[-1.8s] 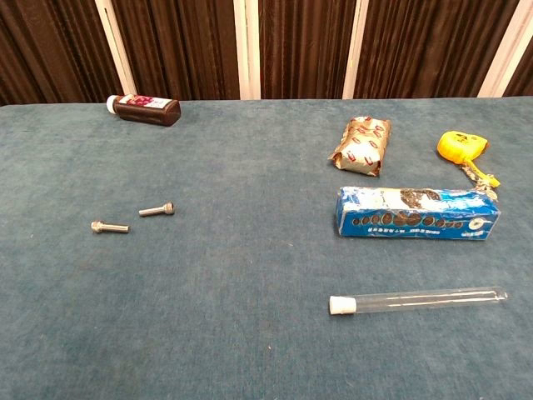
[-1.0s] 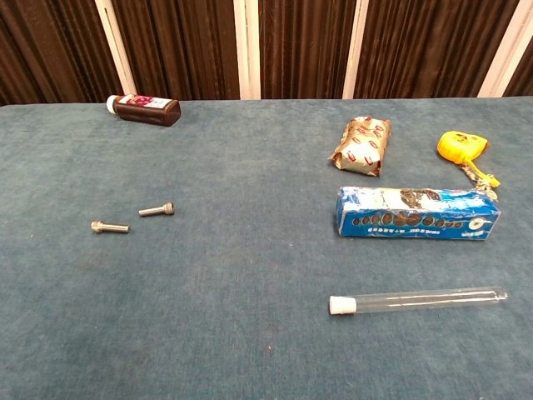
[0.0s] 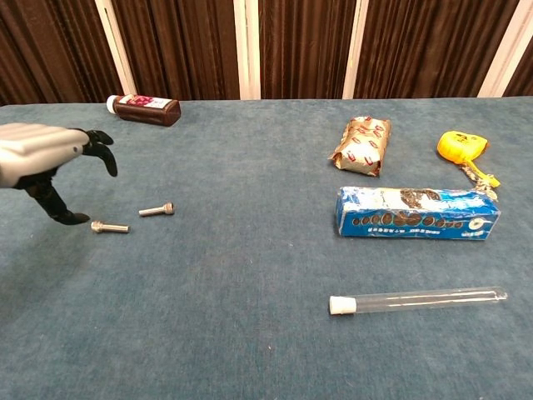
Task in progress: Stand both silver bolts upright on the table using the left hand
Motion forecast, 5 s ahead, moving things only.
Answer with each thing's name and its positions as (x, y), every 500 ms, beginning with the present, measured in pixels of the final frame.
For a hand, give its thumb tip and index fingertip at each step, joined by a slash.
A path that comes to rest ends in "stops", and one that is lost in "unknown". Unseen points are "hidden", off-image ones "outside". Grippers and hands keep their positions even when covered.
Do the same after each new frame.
silver bolt: (109, 227) (109, 227) (109, 227) (109, 227) (109, 227) (109, 228) (108, 230) (105, 224) (97, 220) (86, 219) (108, 212)
five-fingered robot hand: (87, 218)/(114, 174) (110, 234)/(129, 200) (120, 239)/(134, 212) (124, 240)/(135, 219) (121, 239)/(127, 223) (121, 239)/(125, 226) (122, 239)/(124, 230) (117, 229)/(120, 219) (102, 220)/(104, 209) (90, 216)/(90, 205) (107, 205)/(107, 196)

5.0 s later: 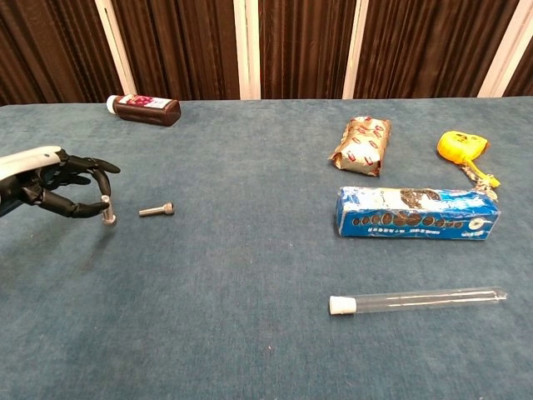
silver bolt: (108, 212) (85, 213) (69, 218) (67, 229) (67, 234) stops
five-fingered robot hand: (107, 205)/(107, 196) (82, 206)/(82, 197) (66, 211)/(66, 202) (59, 220)/(62, 211) (47, 211)/(59, 195) (42, 176)/(62, 150) (82, 167)/(95, 145) (121, 191)/(130, 171) (139, 207)/(145, 189) (140, 214)/(145, 198) (144, 216)/(146, 204)

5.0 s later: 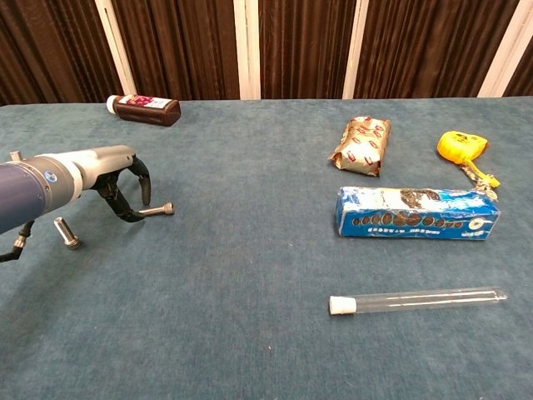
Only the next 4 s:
silver bolt: (158, 210) (158, 210) (159, 211) (160, 206) (159, 199) stops
five-fingered robot hand: (144, 216)/(146, 204) (144, 218)/(146, 208) (145, 218)/(146, 209) (146, 206)/(147, 198) (146, 194)/(148, 186) (149, 191)/(151, 184) (148, 168)/(156, 145) (147, 146)/(161, 105) outside

